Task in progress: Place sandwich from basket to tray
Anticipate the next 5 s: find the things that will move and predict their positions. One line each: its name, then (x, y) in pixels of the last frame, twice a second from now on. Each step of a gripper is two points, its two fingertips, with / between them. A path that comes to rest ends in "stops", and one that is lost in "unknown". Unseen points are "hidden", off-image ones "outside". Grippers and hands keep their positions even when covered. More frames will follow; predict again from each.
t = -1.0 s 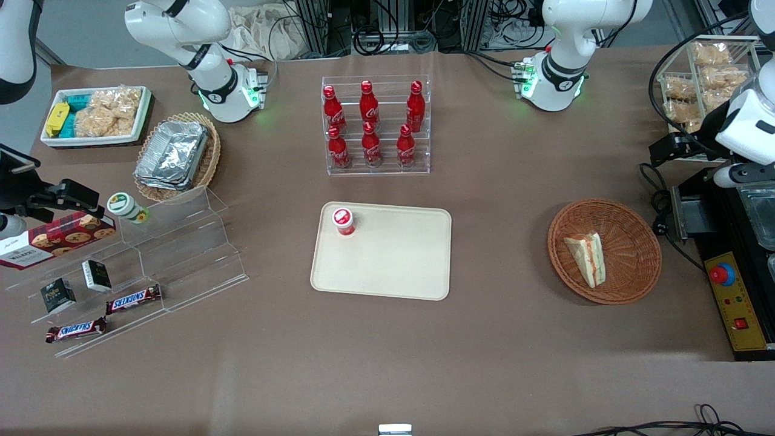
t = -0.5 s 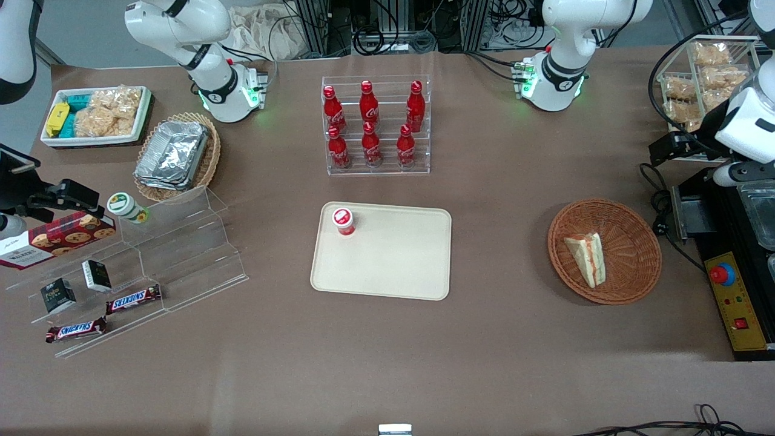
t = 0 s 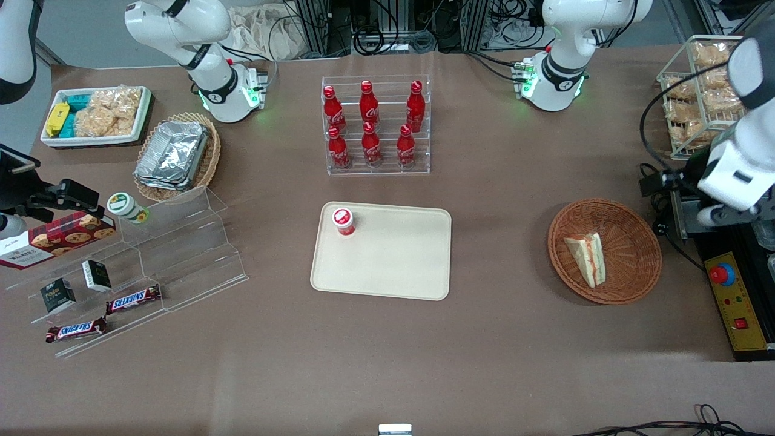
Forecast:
wrapped triangular sandwich: (586, 258) (586, 258) (586, 258) (593, 256) (616, 229) (566, 188) (467, 202) hidden hidden (425, 257) (425, 257)
gripper: (644, 201)/(689, 194) (605, 244)/(641, 236) (579, 261)/(610, 253) (590, 260)/(602, 256) (617, 233)/(626, 231) (571, 187)/(579, 185) (459, 191)/(466, 189) (433, 247)/(439, 245) (426, 256)/(431, 254) (417, 266)/(438, 257) (460, 266)/(494, 244)

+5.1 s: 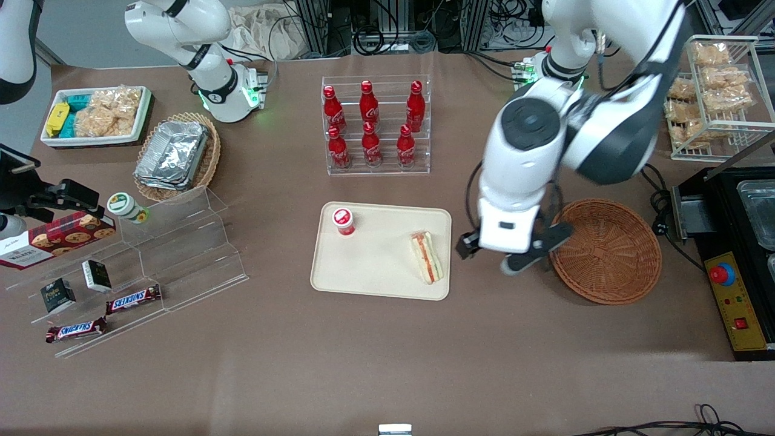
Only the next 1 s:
gripper: (476, 262)/(511, 239) (577, 233)/(621, 216) (654, 204)/(705, 195)

